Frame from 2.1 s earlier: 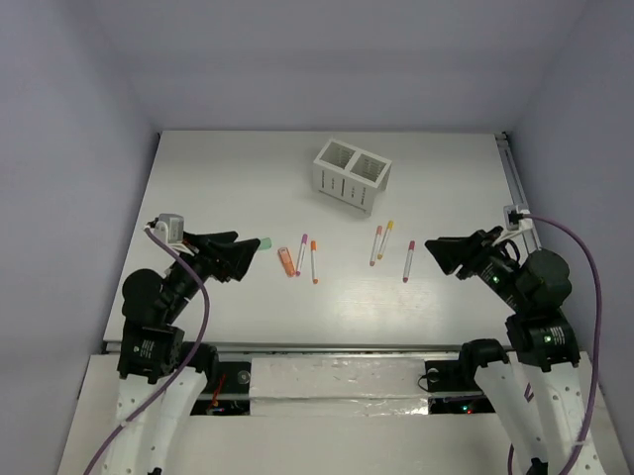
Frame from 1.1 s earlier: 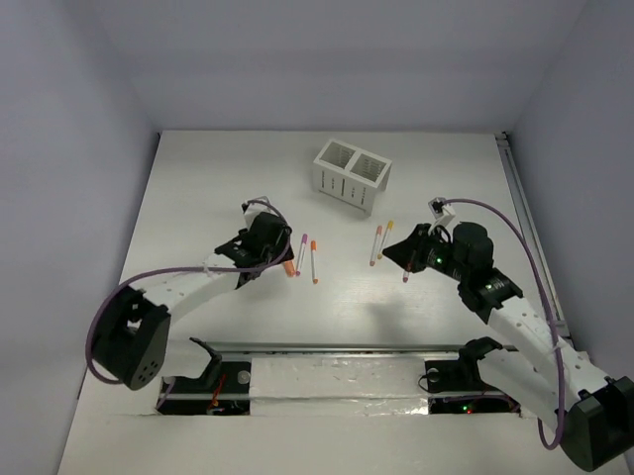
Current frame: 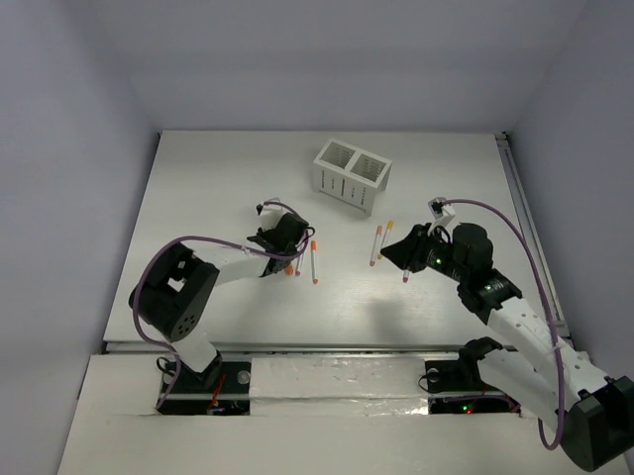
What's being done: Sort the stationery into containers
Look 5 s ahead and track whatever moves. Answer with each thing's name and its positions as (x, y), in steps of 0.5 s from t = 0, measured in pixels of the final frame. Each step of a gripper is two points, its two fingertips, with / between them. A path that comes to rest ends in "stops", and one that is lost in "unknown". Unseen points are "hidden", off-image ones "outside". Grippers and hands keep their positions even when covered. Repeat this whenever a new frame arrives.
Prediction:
stubby orange highlighter: (287, 260) (306, 222) (335, 164) hidden hidden hidden hidden hidden hidden hidden hidden
robot's left gripper: (279, 252)/(288, 249) (279, 237)/(288, 235) (321, 143)/(331, 140) (359, 137)/(369, 135) (363, 140)/(373, 140) (346, 154)/(372, 155) (275, 206)/(278, 204) (238, 258)/(258, 239) (240, 251)/(258, 231) (246, 232)/(262, 216) (249, 239)/(268, 227)
robot's right gripper: (380, 251)/(383, 250) (384, 244)/(400, 243) (413, 235)/(413, 235) (406, 239)/(409, 239) (404, 240)/(407, 240) (404, 239)/(406, 239) (401, 242)/(401, 242) (399, 244)/(399, 244) stops

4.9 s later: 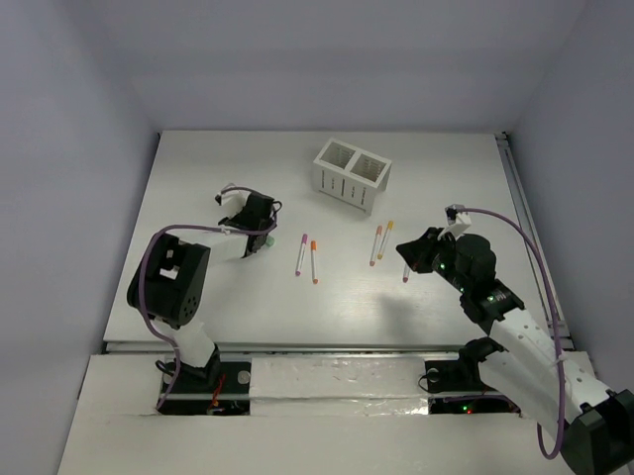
pink-capped marker: (408, 261) (408, 261) (408, 261) (408, 261) (408, 261) (408, 261) (408, 261) (408, 261) (408, 261) (412, 264) (402, 236)
robot's left gripper: (246, 237)/(264, 224) (254, 235)/(267, 228) (257, 235)/(265, 232) (324, 156)/(333, 153) (355, 146)/(363, 145) (362, 156)/(371, 156) (348, 153)/(376, 154) (323, 190)/(328, 191) (276, 239)/(284, 239) (265, 238)/(274, 237) (268, 240)/(279, 239)
robot's right gripper: (395, 247)/(395, 247) (395, 247)/(395, 247) (399, 240)/(399, 240) (411, 236)/(411, 236) (410, 237)/(410, 237) (408, 238)/(408, 238) (407, 244)/(420, 248) (412, 242)/(424, 247) (405, 247)/(416, 251) (413, 251)/(415, 251) (406, 225)/(408, 225)

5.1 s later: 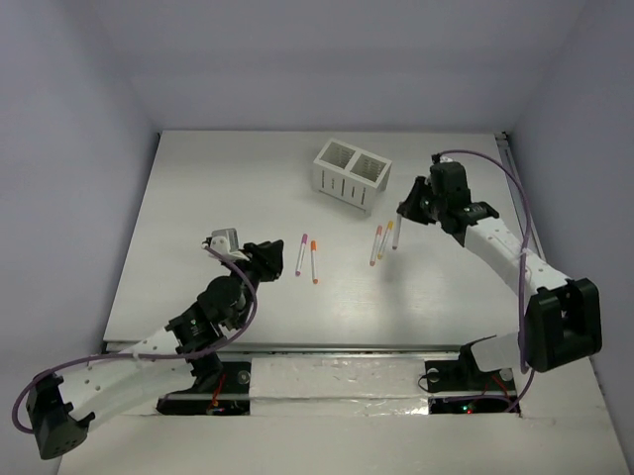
pink-capped marker: (398, 227) (354, 136) (336, 140) (340, 140) (335, 159) stops
yellow-capped marker: (385, 239) (385, 239) (385, 239) (385, 239) (385, 239) (385, 239) (385, 239) (387, 239) (391, 235) (383, 204) (347, 133)
robot's right gripper: (398, 210)/(399, 211) (357, 120)/(359, 120) (338, 126)/(340, 126) (342, 117)/(344, 117) (329, 140)/(352, 139) (369, 168)/(369, 168) (386, 224)/(398, 226) (388, 228)/(396, 229) (394, 228)/(394, 228) (387, 192)/(387, 192) (348, 117)/(348, 117)

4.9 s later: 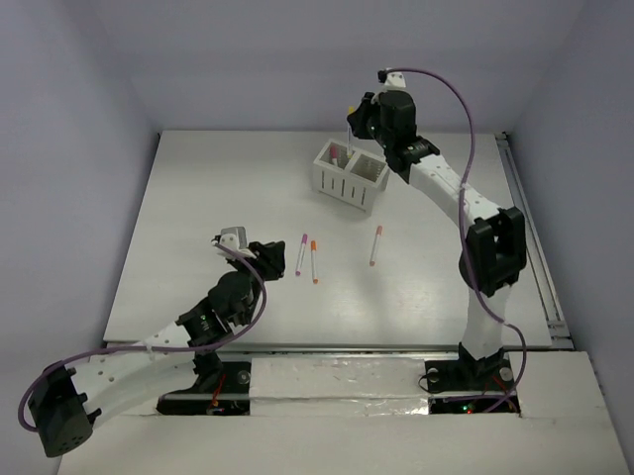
yellow-capped marker: (350, 132) (334, 144) (335, 158) stops
salmon-capped marker: (375, 245) (375, 245) (375, 245) (375, 245) (376, 245) (381, 243) (366, 200) (342, 147) (337, 155) (336, 157) hidden
robot's left gripper: (274, 241)/(282, 240) (276, 243)/(286, 242) (278, 244)/(288, 243) (284, 245)/(288, 245) (286, 247)/(291, 247) (285, 247)/(292, 246) (284, 245)/(290, 245) (276, 242)/(283, 241) (276, 242)/(283, 242) (275, 242)/(278, 241) (270, 241)/(274, 241)
robot's right gripper: (351, 117)/(351, 117) (334, 122)/(334, 122) (332, 135)/(347, 133) (376, 165)/(376, 165) (376, 239)/(392, 240) (384, 240)/(384, 240) (375, 212)/(376, 212) (343, 133)/(344, 133) (338, 126)/(350, 127) (335, 158)/(335, 158) (313, 244)/(328, 239)

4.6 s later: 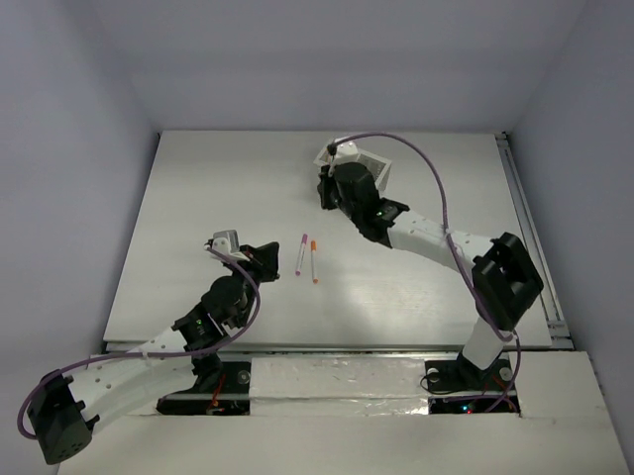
orange-capped marker: (314, 262) (314, 262) (314, 262) (321, 262) (327, 238) (332, 174) (336, 142) hidden hidden (341, 158) (341, 158)
robot's left gripper: (273, 242)/(276, 241) (269, 241)/(274, 241) (269, 242)/(274, 241) (269, 242)/(274, 241) (269, 242)/(274, 241) (261, 241)/(276, 238) (253, 242)/(275, 236) (255, 243)/(278, 237) (261, 239)/(265, 238) (256, 237)/(263, 235) (255, 238)/(262, 236)
robot's right gripper: (322, 185)/(323, 185) (317, 253)/(330, 248) (314, 253)/(326, 249) (316, 248)/(320, 246) (326, 242)/(326, 242) (340, 134)/(340, 134) (341, 122)/(341, 122) (338, 132)/(355, 130) (309, 194)/(318, 192) (299, 249)/(316, 243) (311, 245)/(316, 243)

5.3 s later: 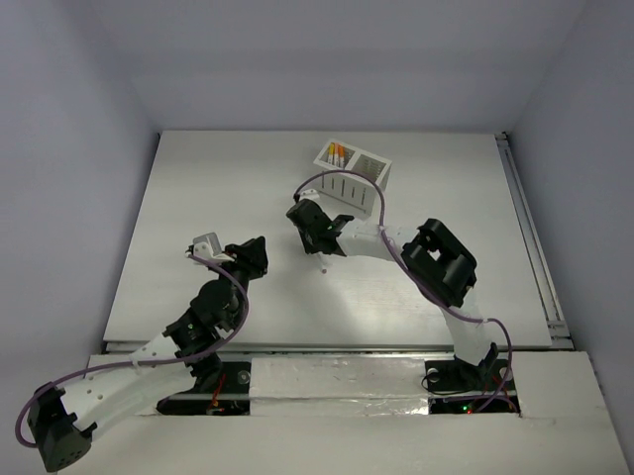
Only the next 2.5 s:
purple-capped marker: (317, 253) (316, 217) hidden hidden (343, 158) (343, 158)
robot's left gripper: (254, 238)/(261, 236) (254, 239)/(262, 236) (255, 239)/(264, 237) (257, 240)/(266, 237) (258, 240)/(270, 237) (253, 234)/(277, 228)
robot's right gripper: (313, 242)/(313, 242) (315, 201)/(315, 201) (336, 111)/(336, 111) (339, 124)/(342, 124) (337, 127)/(363, 126) (424, 161)/(425, 161)

